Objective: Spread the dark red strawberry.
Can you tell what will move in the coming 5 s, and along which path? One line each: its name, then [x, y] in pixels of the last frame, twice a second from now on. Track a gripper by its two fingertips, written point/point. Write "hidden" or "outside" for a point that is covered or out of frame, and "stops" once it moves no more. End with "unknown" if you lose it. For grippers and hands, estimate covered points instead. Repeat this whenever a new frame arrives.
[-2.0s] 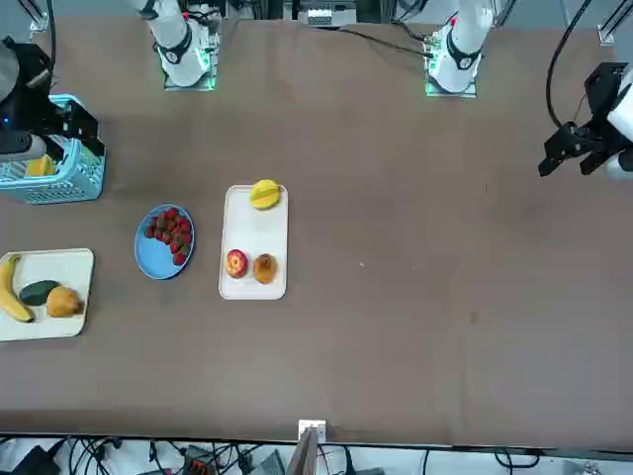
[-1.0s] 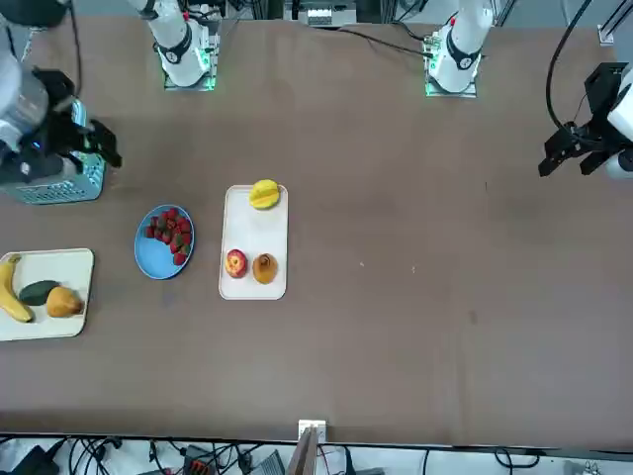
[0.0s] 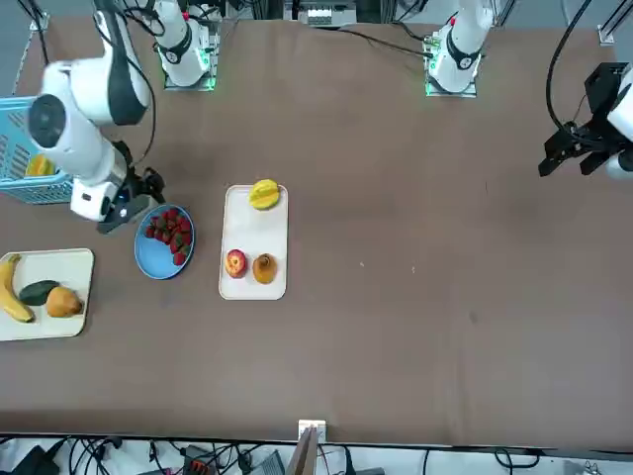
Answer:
left gripper: [163, 201]/[147, 204] [164, 204]/[150, 208] [164, 207]/[152, 213] [164, 211]/[154, 218] [166, 216]/[156, 223] [167, 219]/[157, 226] [166, 220]/[158, 226] [166, 221]/[158, 227] [165, 216]/[157, 222] [163, 213]/[155, 219] [157, 211]/[148, 217]

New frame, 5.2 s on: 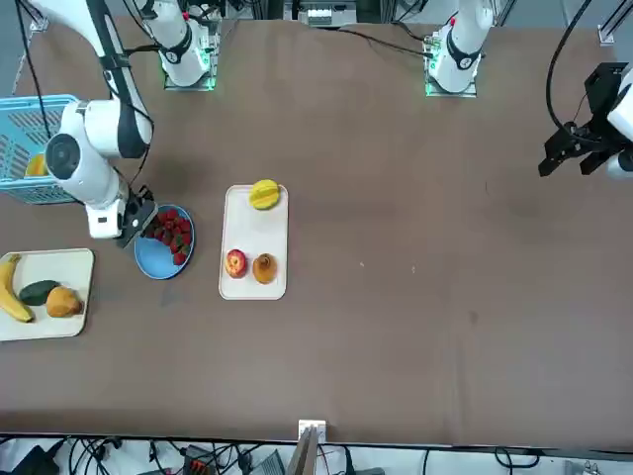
left gripper: [153, 211]/[144, 217] [152, 226]/[143, 232] [150, 242]/[141, 248] [152, 239]/[141, 245] [160, 232]/[147, 239] [178, 230]/[167, 237] [181, 227]/[171, 234] [181, 226]/[171, 233] [182, 232]/[173, 239] stops

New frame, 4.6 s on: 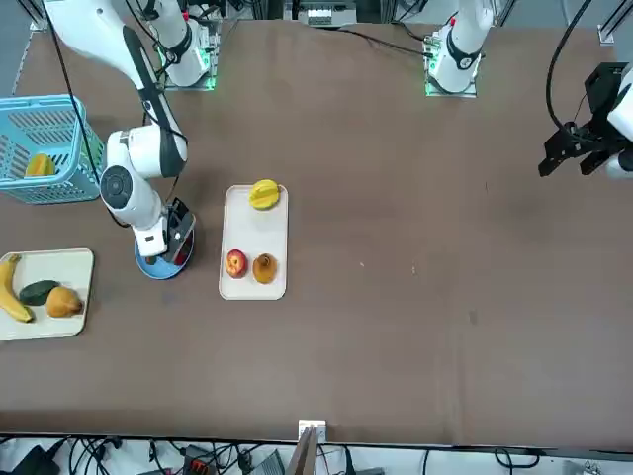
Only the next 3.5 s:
left gripper: [182, 237]/[174, 242] [181, 233]/[173, 238] [180, 231]/[172, 237] [170, 231]/[162, 237] [165, 248]/[157, 254] [149, 241]/[134, 249] [130, 225]/[105, 234] [110, 209]/[76, 220]

